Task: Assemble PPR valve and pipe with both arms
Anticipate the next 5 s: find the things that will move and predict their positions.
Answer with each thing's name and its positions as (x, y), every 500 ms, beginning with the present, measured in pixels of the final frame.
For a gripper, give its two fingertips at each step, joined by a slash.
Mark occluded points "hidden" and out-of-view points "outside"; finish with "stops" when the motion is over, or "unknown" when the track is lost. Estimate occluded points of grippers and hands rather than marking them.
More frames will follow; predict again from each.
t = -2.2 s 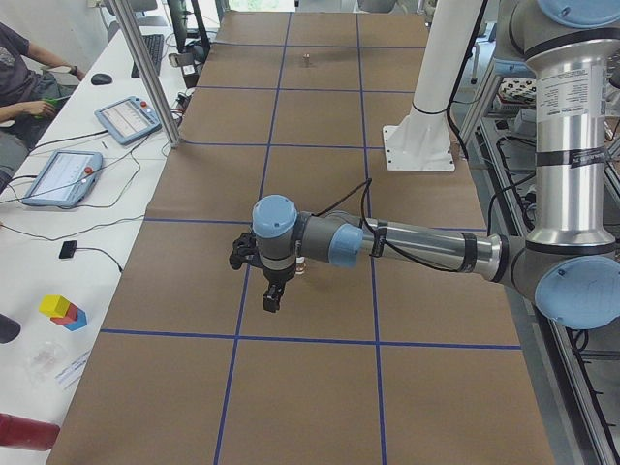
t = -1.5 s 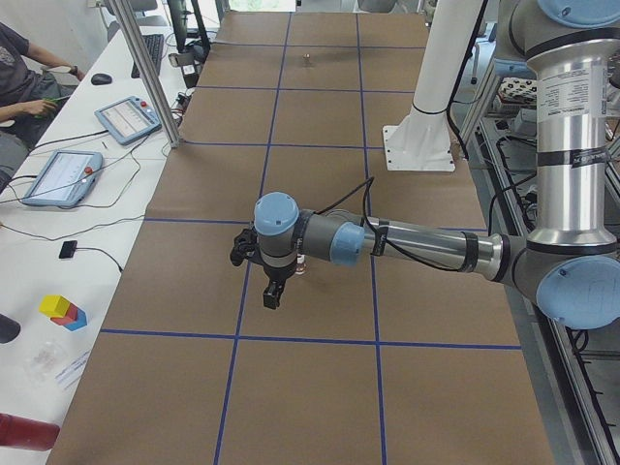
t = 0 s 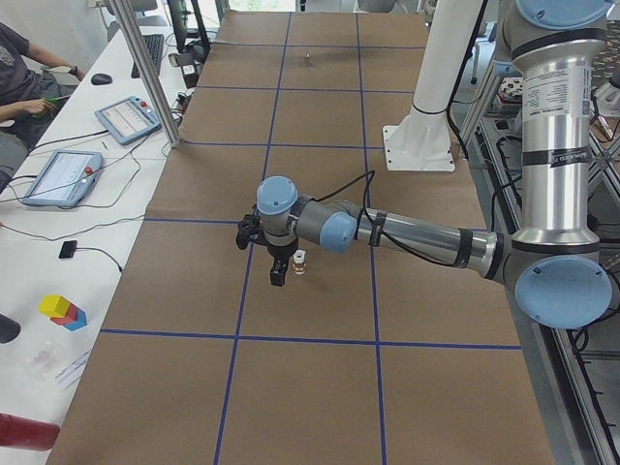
white and brass PPR valve: (299, 262) (299, 262) (299, 262) (299, 262) (299, 262) (298, 250) (296, 222) (292, 194) (285, 164) (278, 135) (279, 132)
robot's left gripper: (281, 282)/(290, 254) (295, 264)/(302, 239) (298, 264)/(305, 240) (296, 266)/(302, 242) (293, 266)/(299, 244) (296, 262)/(298, 253) (298, 240)/(300, 231) (295, 178)/(296, 170) (289, 140)/(289, 134) (275, 128)/(276, 123) (277, 131)/(278, 126)

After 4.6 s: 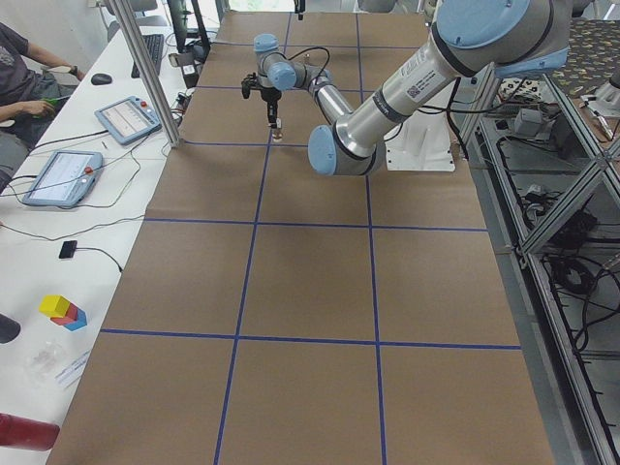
robot's left gripper: (275, 129)/(276, 123) (278, 132)/(279, 126) (280, 133)/(280, 127) (282, 133)/(283, 127) (283, 133)/(283, 128) (283, 133)/(284, 128) (284, 135)/(285, 128) (282, 132)/(284, 120) (288, 138)/(290, 122) (292, 151)/(295, 133) (291, 152)/(295, 134)
robot's right gripper: (301, 21)/(298, 15) (301, 21)/(298, 15) (301, 22)/(298, 15) (302, 22)/(298, 15) (302, 21)/(298, 15) (302, 21)/(298, 15) (302, 21)/(298, 15) (302, 22)/(299, 15) (304, 30)/(301, 23) (307, 51)/(303, 42) (306, 57)/(303, 48)

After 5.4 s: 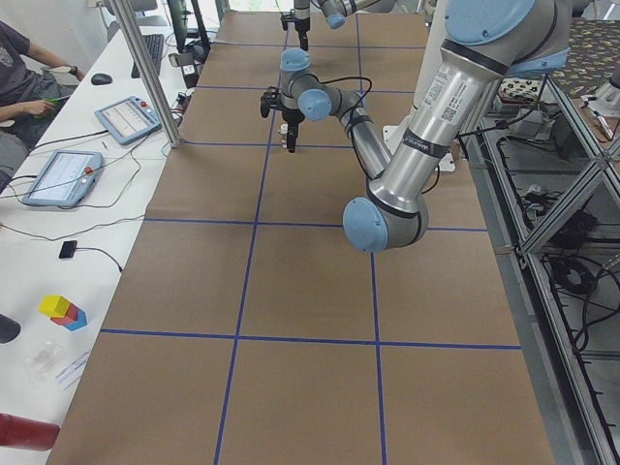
robot's left gripper: (292, 152)/(295, 134) (292, 153)/(295, 134) (291, 153)/(295, 135) (291, 154)/(295, 135) (291, 153)/(295, 135) (291, 152)/(295, 134) (289, 159)/(294, 140) (282, 177)/(289, 158) (278, 192)/(287, 173) stops
robot's right gripper: (306, 58)/(304, 50) (306, 60)/(304, 52) (306, 61)/(304, 53) (307, 62)/(305, 55) (308, 62)/(307, 57) (305, 62)/(304, 60) (283, 70)/(284, 67) (274, 87)/(277, 84) (276, 109)/(279, 107) (280, 118)/(283, 115) (282, 118)/(284, 115)

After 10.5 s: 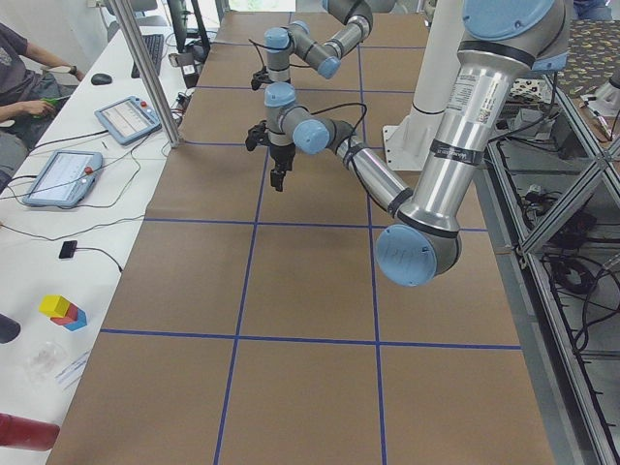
robot's left gripper: (279, 191)/(289, 172) (279, 190)/(289, 172) (279, 190)/(289, 171) (279, 188)/(289, 169) (279, 188)/(289, 169) (277, 213)/(289, 192) (265, 251)/(279, 226) (262, 279)/(277, 252) (265, 291)/(279, 263) stops
robot's right gripper: (283, 125)/(285, 121) (282, 126)/(285, 120) (280, 126)/(286, 115) (281, 113)/(288, 101) (290, 74)/(294, 64) (296, 43)/(296, 33) (303, 26)/(302, 18) (303, 21)/(302, 13) stops

